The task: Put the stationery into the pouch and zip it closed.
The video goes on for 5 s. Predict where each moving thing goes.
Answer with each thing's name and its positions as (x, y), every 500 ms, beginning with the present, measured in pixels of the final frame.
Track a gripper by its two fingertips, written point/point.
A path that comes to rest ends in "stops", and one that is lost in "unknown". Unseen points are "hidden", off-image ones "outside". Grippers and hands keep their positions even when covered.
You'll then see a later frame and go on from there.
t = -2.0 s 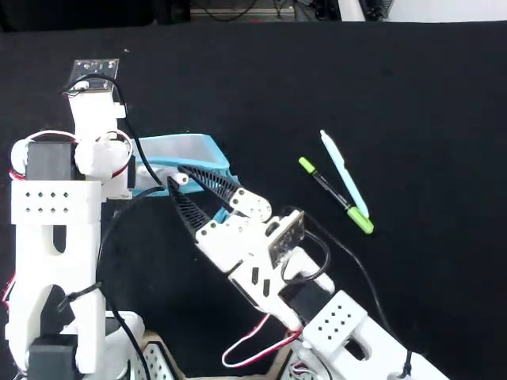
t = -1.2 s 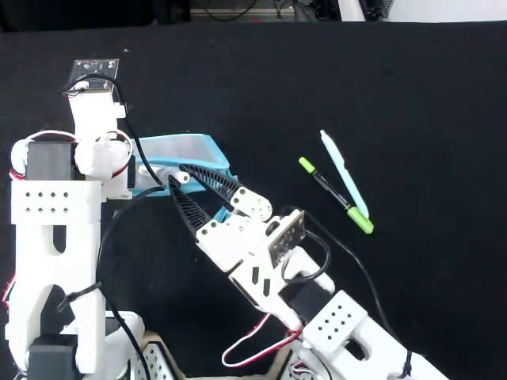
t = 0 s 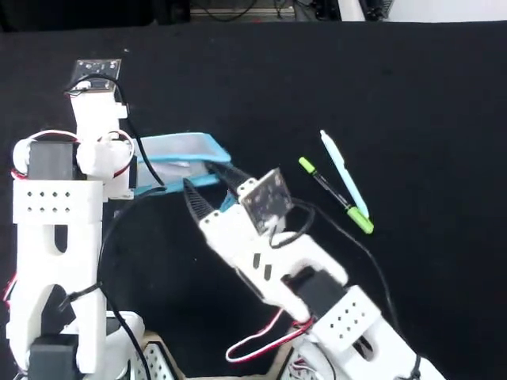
green and black marker: (337, 196) (337, 196) (337, 196) (337, 196) (337, 196) (337, 196) (337, 196) (336, 196) (334, 196) (328, 199) (321, 198)
right gripper: (185, 179)/(206, 162) (272, 130)/(305, 122) (307, 103)/(343, 102) (307, 111)/(341, 111) (305, 129)/(337, 128) (306, 156)/(336, 149) (311, 176)/(337, 163) (311, 178)/(335, 163) (310, 178)/(325, 167) (309, 174)/(319, 168) (305, 165)/(315, 161)

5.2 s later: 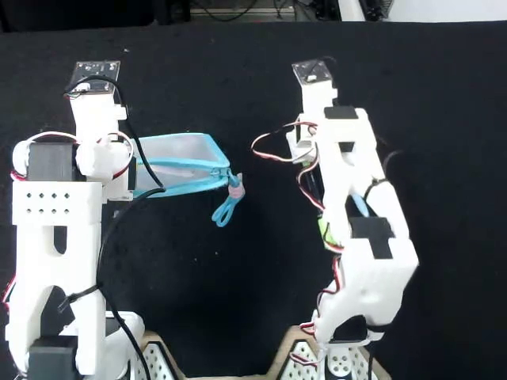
green and black marker: (318, 198) (313, 187) (308, 176) (299, 171) (281, 177) (275, 179) (274, 180) (274, 180) (280, 179) (306, 175) (306, 195)
right gripper: (303, 161)/(314, 158) (302, 146)/(314, 144) (300, 131)/(314, 131) (293, 123)/(308, 123) (279, 134)/(304, 133) (279, 148)/(306, 145) (273, 157)/(299, 152) (267, 164)/(290, 158) (270, 159)/(284, 154) (297, 148)/(309, 146) (299, 166)/(310, 165)

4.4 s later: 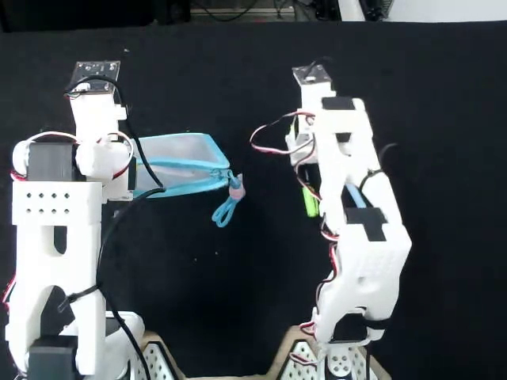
green and black marker: (306, 171) (306, 191) (307, 211) (303, 217) (299, 218) (295, 220) (299, 220) (317, 231) (321, 236) (323, 233) (326, 229)
right gripper: (297, 144)/(309, 142) (299, 162)/(310, 161) (300, 181)/(311, 180) (297, 183)/(308, 182) (292, 181)/(304, 180) (288, 179)/(300, 178) (297, 179)/(309, 179) (303, 193)/(315, 190) (304, 202)/(315, 197) (305, 197)/(317, 193) (306, 190)/(319, 186)

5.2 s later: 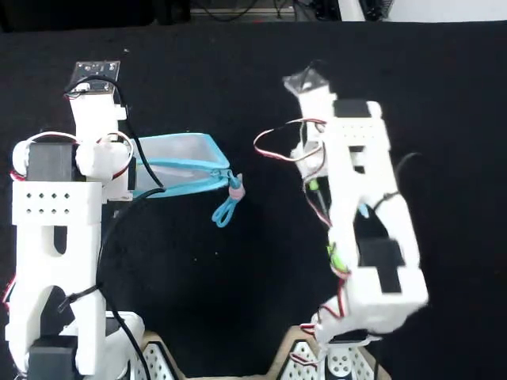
green and black marker: (326, 227) (313, 213) (295, 199) (261, 188) (240, 172) (227, 155) (207, 167) (189, 177) (179, 176) (174, 179) (172, 182)
right gripper: (307, 187)/(319, 183) (299, 177)/(313, 173) (287, 167)/(302, 162) (256, 156)/(269, 148) (240, 146)/(252, 136) (233, 137)/(245, 126) (212, 151)/(225, 139) (191, 161)/(203, 149) (183, 164)/(194, 153) (187, 177)/(197, 166) (190, 188)/(200, 178)

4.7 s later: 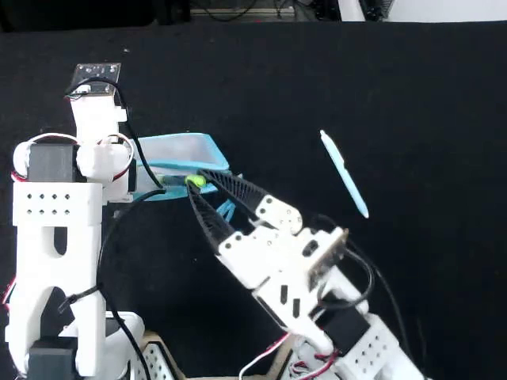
green and black marker: (172, 180) (172, 183) (173, 186) (169, 186) (166, 185) (169, 188) (169, 188) (169, 188) (169, 188) (164, 182) (158, 176)
right gripper: (189, 182)/(199, 172) (191, 193)/(201, 182) (194, 203)/(203, 193) (188, 202)/(198, 192) (184, 202)/(194, 192) (189, 207)/(198, 196) (189, 207)/(198, 196) (189, 207)/(198, 196) (189, 207)/(198, 196) (182, 199)/(192, 188) (176, 191)/(185, 181)

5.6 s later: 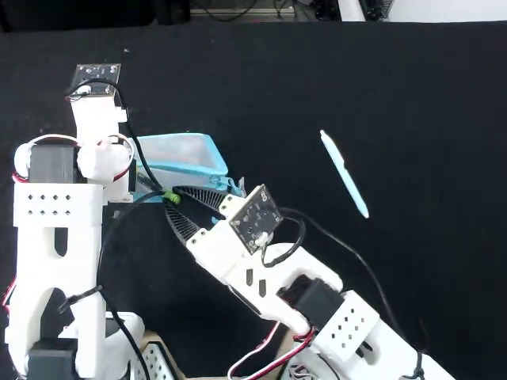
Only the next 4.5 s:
green and black marker: (146, 182) (152, 173) hidden hidden hidden hidden hidden hidden hidden hidden
right gripper: (165, 200)/(174, 188) (189, 184)/(213, 163) (259, 148)/(290, 135) (297, 129)/(330, 123) (313, 118)/(347, 113) (316, 117)/(350, 112) (315, 118)/(350, 113) (316, 119)/(349, 115) (326, 110)/(358, 110) (334, 105)/(365, 109)

